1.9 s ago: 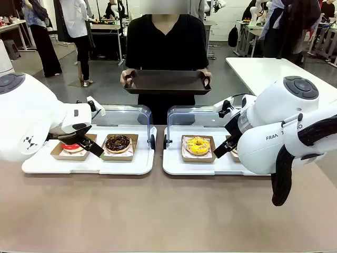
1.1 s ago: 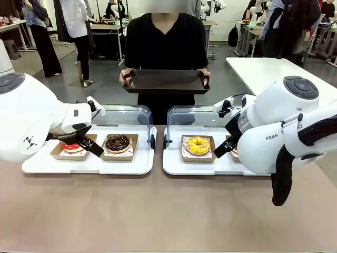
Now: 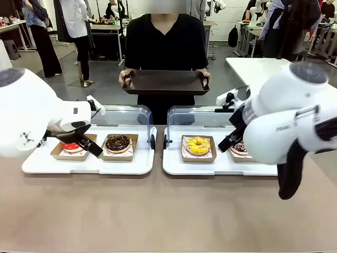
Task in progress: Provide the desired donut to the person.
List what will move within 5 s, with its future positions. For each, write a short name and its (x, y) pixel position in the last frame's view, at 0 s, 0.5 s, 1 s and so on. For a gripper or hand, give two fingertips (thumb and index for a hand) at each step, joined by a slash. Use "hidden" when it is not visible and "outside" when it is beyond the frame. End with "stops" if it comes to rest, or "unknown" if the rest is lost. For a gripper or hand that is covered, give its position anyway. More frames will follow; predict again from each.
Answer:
hand on the left: (124, 75)/(128, 83) (123, 75)/(128, 82) (124, 75)/(129, 82) (124, 74)/(129, 82) (125, 74)/(130, 81) (125, 73)/(131, 81) (111, 65)/(113, 76) (80, 70)/(77, 85) (65, 80)/(60, 96) (62, 82)/(57, 100) (61, 84)/(56, 101)
hand on the right: (207, 76)/(204, 84) (207, 75)/(204, 83) (208, 75)/(205, 82) (208, 75)/(205, 82) (208, 75)/(205, 82) (209, 75)/(207, 83) (211, 75)/(208, 82) (210, 75)/(208, 82) (208, 74)/(205, 81) (203, 74)/(201, 82) (199, 76)/(197, 83)
robot's left gripper: (101, 157)/(84, 145) (86, 128)/(68, 116) (78, 108)/(59, 94) (76, 102)/(61, 93) (24, 73)/(32, 72) outside outside stops
robot's right gripper: (238, 139)/(220, 151) (263, 109)/(242, 122) (269, 93)/(247, 106) (268, 95)/(251, 103) (290, 83)/(289, 83) (314, 85)/(324, 85) (325, 89)/(336, 90) stops

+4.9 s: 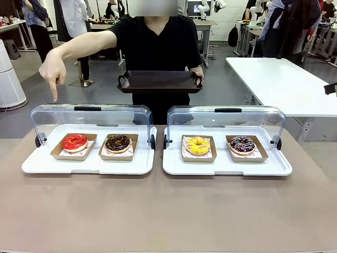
dark serving tray with handles: (160, 82) (158, 82) (162, 81) (167, 81) stops
hand on the left: (61, 84)/(55, 101) (61, 83)/(57, 100) (63, 82)/(58, 99) (65, 82)/(62, 99) (66, 83)/(61, 99) (66, 83)/(61, 100) stops
hand on the right: (200, 76)/(197, 83) (199, 76)/(196, 83) (203, 75)/(201, 83) (209, 75)/(206, 82) stops
robot's left gripper: outside outside outside (11, 161)/(28, 142) (41, 167)/(54, 149) (42, 166)/(55, 148) (42, 167)/(56, 149) (45, 166)/(59, 150) (48, 168)/(61, 152) (57, 162)/(58, 160) (56, 163)/(60, 157)

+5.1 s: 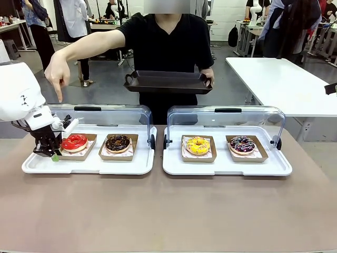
red glazed donut in a cardboard box: (74, 146) (73, 148) (62, 137) (55, 113) (58, 92) (60, 85) (60, 85) (67, 82) (87, 74) (107, 66) (118, 77)
dark serving tray with handles: (168, 82) (168, 83) (168, 84) (167, 84) (166, 83) (164, 86) (161, 91) (159, 94) (157, 94) stops
hand on the left: (64, 85)/(61, 102) (63, 85)/(60, 101) (99, 81)/(95, 91) (121, 78)/(123, 85) (123, 76)/(127, 84) (118, 77)/(118, 86) (113, 80)/(110, 91) (111, 83)/(107, 94) (110, 83)/(106, 95) (108, 83)/(105, 95) (107, 83)/(104, 95)
hand on the right: (210, 77)/(207, 85) (210, 78)/(207, 85) (210, 79)/(208, 86) (210, 79)/(207, 86) (210, 77)/(207, 85) (212, 78)/(210, 87) (215, 82)/(212, 93) (215, 85)/(211, 96) (214, 85)/(210, 96) stops
robot's left gripper: (56, 162)/(60, 158) (58, 160)/(58, 160) (47, 155)/(47, 155) (27, 120)/(27, 120) (35, 89)/(35, 89) (36, 89)/(36, 88) (36, 88)/(36, 88) (36, 89)/(36, 88) (50, 67)/(50, 67) (87, 65)/(87, 65) (102, 79)/(102, 79)

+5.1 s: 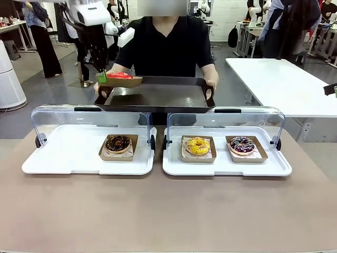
red glazed donut in a cardboard box: (120, 80) (125, 87) (124, 88) (122, 90) (123, 87) (126, 83) (133, 79) (141, 82) stops
dark serving tray with handles: (155, 94) (156, 95) (155, 95) (153, 95) (154, 92) (156, 87) (162, 84) (166, 85) stops
hand on the left: (106, 83)/(104, 95) (107, 83)/(105, 95) (106, 83)/(103, 95) (104, 83)/(101, 95) (105, 81)/(102, 93) (108, 77)/(105, 88) (115, 74)/(114, 83) (123, 77)/(124, 86) stops
hand on the right: (212, 85)/(208, 96) (212, 86)/(209, 97) (210, 85)/(207, 97) (209, 85)/(205, 96) (208, 82)/(205, 93) (208, 78)/(206, 88) (209, 75)/(207, 85) (209, 78)/(207, 87) stops
robot's left gripper: (104, 83)/(104, 83) (109, 94)/(113, 89) (109, 94)/(113, 89) (105, 93)/(114, 83) (104, 92)/(114, 81) (72, 88)/(88, 75) (17, 115)/(37, 98) (11, 128)/(30, 110) (12, 127)/(31, 109) (18, 115)/(33, 99) outside/(16, 97)

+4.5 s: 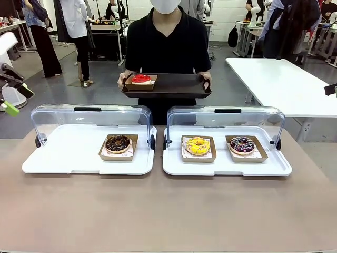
hand on the left: (124, 77)/(124, 86) (124, 77)/(125, 86) (125, 77)/(125, 86) (118, 72)/(117, 82) (110, 67)/(106, 82) (112, 74)/(110, 89) (114, 81)/(113, 97) (115, 88)/(117, 105) (113, 87)/(114, 105) (116, 87)/(117, 105) (117, 88)/(117, 105)
hand on the right: (207, 79)/(206, 87) (208, 79)/(207, 88) (209, 80)/(207, 88) (210, 79)/(208, 87) (209, 79)/(207, 87) (206, 79)/(204, 88) (204, 80)/(202, 88) (201, 80)/(199, 89) (202, 79)/(200, 87) (206, 79)/(204, 87) (207, 79)/(206, 88)
robot's left gripper: (18, 115)/(33, 99) outside/(16, 97) outside outside/(1, 97) outside outside outside outside outside (8, 112)/(27, 96) (62, 129)/(77, 112)

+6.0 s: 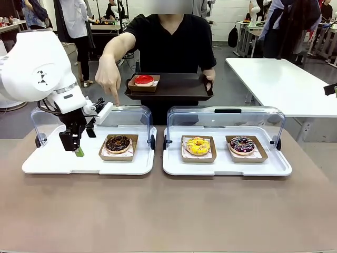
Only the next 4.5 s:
chocolate sprinkle donut in a cardboard box: (118, 147) (118, 147) (118, 147) (118, 147) (118, 147) (118, 147) (118, 147) (118, 148) (114, 144) (111, 137)
hand on the left: (118, 89)/(118, 105) (117, 88)/(116, 105) (117, 88)/(117, 105) (117, 88)/(117, 105) (118, 88)/(117, 106) (118, 88)/(118, 106) (119, 88)/(118, 106) (119, 86)/(119, 103) (121, 79)/(119, 91) (124, 76)/(123, 86)
robot's left gripper: (81, 156)/(93, 139) (81, 157)/(93, 139) (85, 165)/(98, 148) (91, 171)/(103, 154) (93, 169)/(104, 153) (98, 166)/(105, 156) (101, 165)/(105, 160) (103, 161)/(103, 161) (96, 160)/(96, 160) (85, 124)/(85, 124)

